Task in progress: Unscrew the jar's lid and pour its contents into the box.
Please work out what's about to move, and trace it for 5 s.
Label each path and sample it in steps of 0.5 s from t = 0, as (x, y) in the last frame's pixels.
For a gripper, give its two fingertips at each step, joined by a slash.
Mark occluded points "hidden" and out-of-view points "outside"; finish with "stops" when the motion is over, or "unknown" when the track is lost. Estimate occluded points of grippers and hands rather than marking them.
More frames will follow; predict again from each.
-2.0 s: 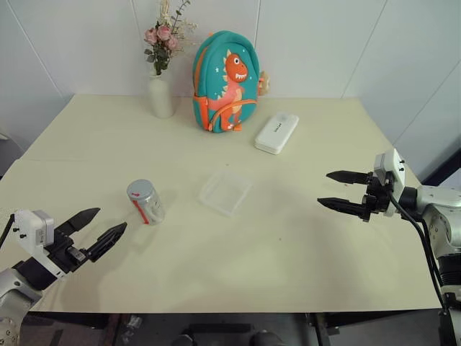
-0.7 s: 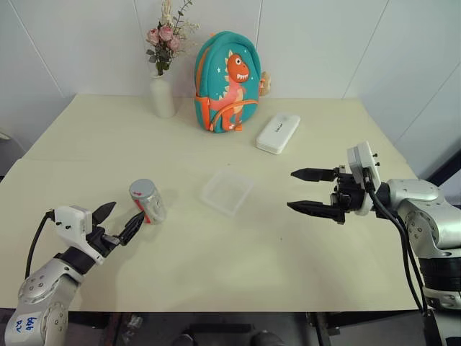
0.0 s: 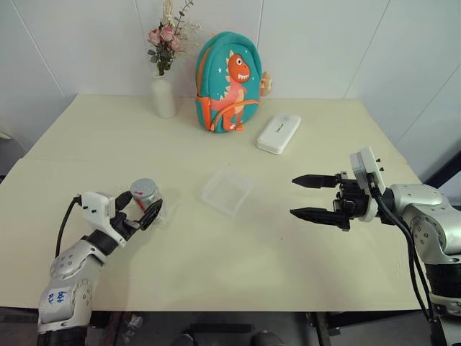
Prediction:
silver jar with red stripe: (149, 203) (151, 202) (156, 192) (179, 174) (203, 177) (215, 179) (218, 179) (218, 179) (220, 183) (227, 192) (224, 190)
gray round lid: (143, 189) (145, 188) (150, 175) (175, 155) (201, 157) (215, 159) (218, 159) (219, 159) (221, 164) (228, 172) (224, 171)
left gripper: (133, 190)/(162, 199) (139, 190)/(163, 196) (147, 178)/(167, 188) (176, 161)/(189, 174) (202, 163)/(211, 177) (212, 164)/(220, 180) (215, 164)/(223, 180) (215, 164)/(223, 180) (220, 169)/(228, 187) (228, 175)/(233, 196) (224, 175)/(229, 195)
right gripper: (292, 181)/(290, 211) (292, 180)/(290, 210) (281, 159)/(270, 185) (251, 146)/(230, 166) (239, 141)/(211, 155) (223, 142)/(194, 160) (223, 143)/(195, 160) (223, 143)/(198, 159) (219, 149)/(202, 165) (218, 157)/(212, 182) (216, 156)/(209, 186)

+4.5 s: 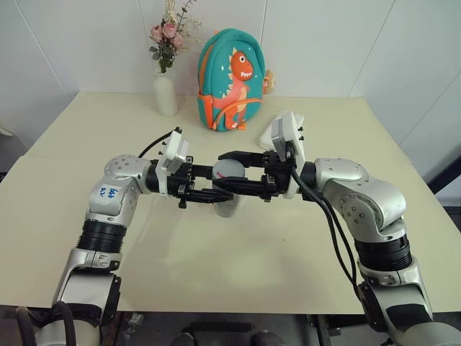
silver jar with red stripe: (227, 192) (224, 190) (220, 189) (221, 190) (224, 190) (222, 190) (212, 192) (217, 192) (222, 191) stops
gray round lid: (228, 172) (224, 171) (220, 170) (221, 170) (224, 170) (222, 170) (212, 173) (217, 172) (221, 171) stops
left gripper: (228, 175)/(233, 196) (224, 175)/(229, 195) (220, 174)/(225, 194) (221, 174)/(226, 194) (224, 174)/(230, 195) (222, 174)/(228, 194) (213, 177)/(220, 196) (217, 176)/(224, 195) (222, 175)/(228, 195) stops
right gripper: (218, 157)/(212, 182) (216, 156)/(209, 186) (214, 155)/(206, 190) (210, 151)/(200, 186) (201, 149)/(192, 182) (208, 149)/(199, 181) (225, 154)/(218, 187) (214, 152)/(206, 184) (204, 149)/(195, 182) (201, 143)/(193, 177) (214, 142)/(204, 176)

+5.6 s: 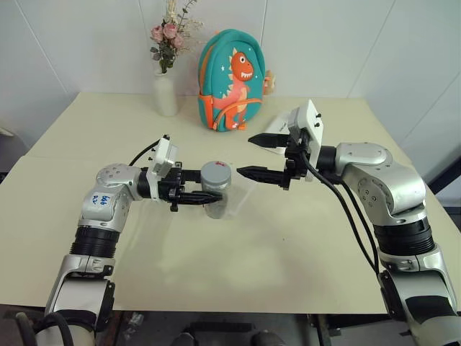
silver jar with red stripe: (216, 192) (216, 192) (225, 190) stops
gray round lid: (215, 174) (216, 174) (225, 171) stops
left gripper: (217, 177)/(223, 197) (217, 177)/(223, 197) (225, 174)/(231, 195) stops
right gripper: (248, 140)/(236, 170) (257, 139)/(246, 169) (216, 145)/(205, 176) (203, 151)/(195, 182) (204, 152)/(196, 182) (213, 151)/(204, 181) (223, 152)/(215, 183) (231, 153)/(223, 184) (243, 150)/(234, 181) (237, 149)/(229, 181) (220, 146)/(211, 176)

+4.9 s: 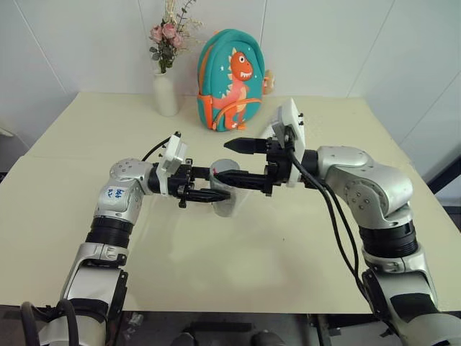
right gripper: (223, 145)/(213, 175) (212, 148)/(202, 179) (211, 151)/(200, 182) (217, 151)/(207, 182) (215, 154)/(207, 185) (215, 154)/(206, 185) (215, 153)/(206, 185) (212, 157)/(207, 180) (212, 159)/(207, 181) (210, 154)/(207, 177) (209, 155)/(210, 180)

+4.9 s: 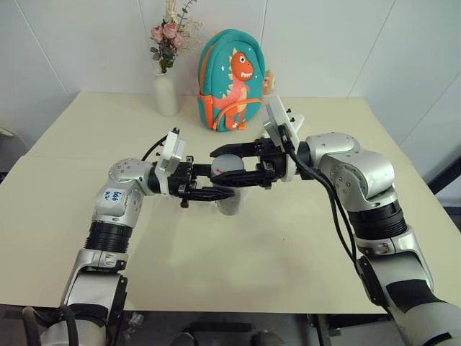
silver jar with red stripe: (228, 187) (226, 188) (226, 189) (223, 186) (219, 183) (212, 182) (190, 169) (188, 162) (203, 158) (218, 154) (227, 149)
gray round lid: (228, 167) (226, 167) (229, 167) (246, 154) (268, 138) (292, 144) (297, 210) (296, 214) (298, 214) stops
left gripper: (228, 172)/(235, 192) (226, 172)/(233, 193) (226, 175)/(230, 196) (223, 173)/(228, 194) (219, 171)/(225, 191) (212, 170)/(219, 190) (190, 159)/(199, 175) (187, 151)/(196, 167) (202, 149)/(210, 160) (217, 147)/(224, 153) (225, 143)/(233, 145)
right gripper: (210, 155)/(210, 180) (207, 156)/(210, 180) (208, 156)/(214, 182) (229, 142)/(230, 167) (254, 125)/(250, 148) (284, 132)/(273, 150) (296, 200)/(282, 208) (303, 200)/(281, 211) (316, 194)/(296, 212) (329, 187)/(310, 212) (336, 184)/(318, 211)

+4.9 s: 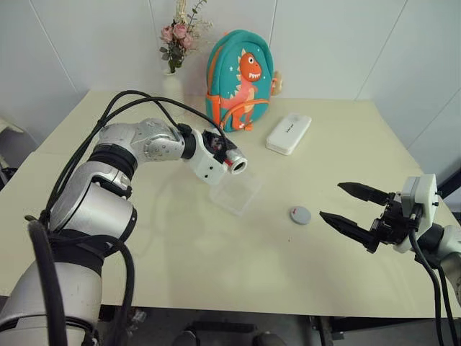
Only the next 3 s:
silver jar with red stripe: (227, 152) (229, 137) (230, 121) (187, 137) (182, 168) (182, 177) (180, 181)
left gripper: (225, 146)/(232, 149) (227, 133)/(236, 132) (229, 120)/(239, 115) (180, 132)/(195, 135) (175, 161)/(190, 166) (174, 172)/(189, 184) (171, 179)/(186, 198)
right gripper: (337, 185)/(319, 213) (332, 179)/(315, 207) (327, 174)/(310, 201) (325, 170)/(311, 197) (322, 175)/(312, 201) (323, 175)/(315, 201) (325, 172)/(318, 200)

